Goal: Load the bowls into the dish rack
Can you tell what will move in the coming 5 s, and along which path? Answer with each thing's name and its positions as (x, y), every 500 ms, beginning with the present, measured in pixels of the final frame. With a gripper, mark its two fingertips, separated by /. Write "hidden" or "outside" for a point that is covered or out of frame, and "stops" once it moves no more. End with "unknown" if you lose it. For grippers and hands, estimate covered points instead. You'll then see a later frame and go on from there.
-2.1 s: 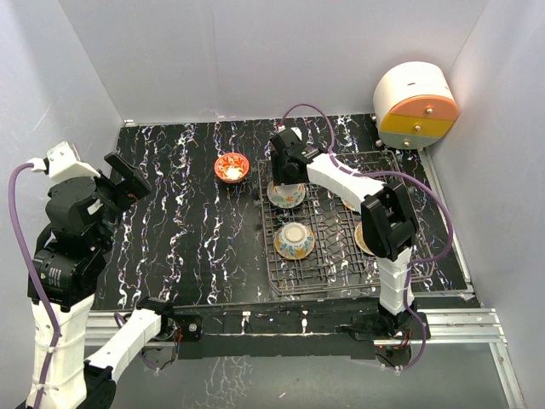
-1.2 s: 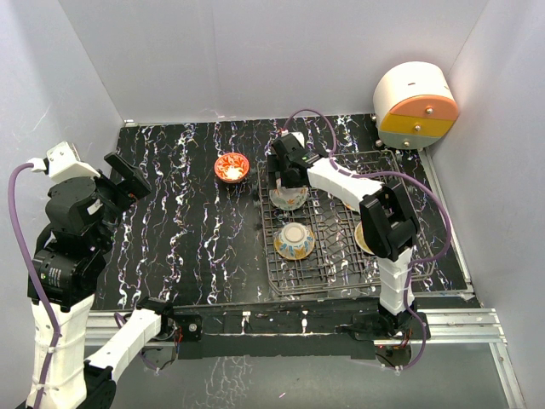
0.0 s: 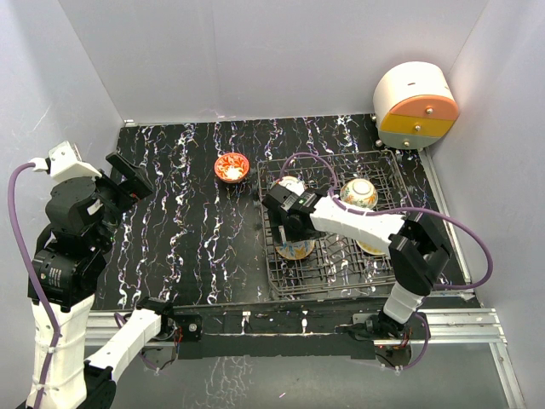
blue and yellow patterned bowl: (294, 241) (294, 241) (294, 241) (293, 238) (292, 230) (292, 224) stops
robot's left gripper: (108, 186)/(141, 167) (109, 187)/(141, 168) (109, 187)/(141, 168) (108, 188)/(140, 169) (107, 188)/(140, 169) (107, 188)/(140, 169) (107, 188)/(140, 169) (101, 184)/(134, 164) (95, 190)/(128, 169) (98, 191)/(131, 170) (103, 187)/(136, 167)
robot's right gripper: (284, 242)/(313, 236) (282, 231)/(306, 227) (287, 235)/(306, 232) (289, 232)/(303, 230) (288, 221)/(302, 219) (287, 217)/(301, 216) (278, 217)/(306, 214) (246, 174)/(275, 169) (218, 188)/(239, 177) (216, 192)/(234, 178) (221, 185)/(235, 172)

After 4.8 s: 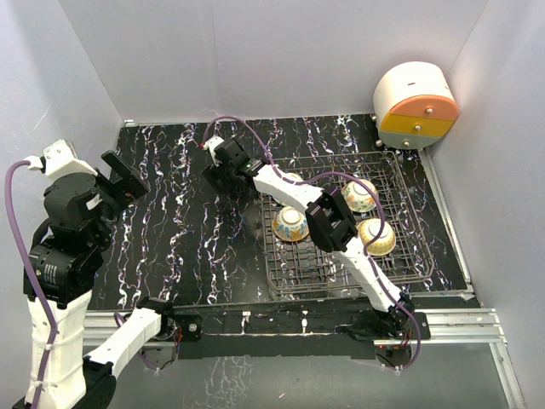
red and white patterned bowl: hidden (232, 168) (221, 164) (250, 174) (292, 228) (292, 252) (285, 260) (287, 265) (296, 260) (304, 259) (307, 257)
robot's left gripper: (100, 189)/(134, 169) (104, 186)/(137, 166) (105, 183)/(138, 163) (103, 185)/(137, 166) (110, 185)/(143, 167) (109, 188)/(142, 170) (110, 187)/(143, 168) (111, 186)/(143, 168) (111, 186)/(143, 168) (111, 186)/(143, 168) (114, 183)/(146, 165)
robot's right gripper: (219, 189)/(236, 174) (226, 184)/(232, 178) (212, 177)/(213, 176) (252, 176)/(253, 176) (290, 232)/(290, 233) (287, 241)/(288, 241) (280, 243)/(281, 244) (282, 251)/(282, 253) (295, 240)/(299, 245) (308, 239)/(319, 246) (309, 224)/(334, 232)

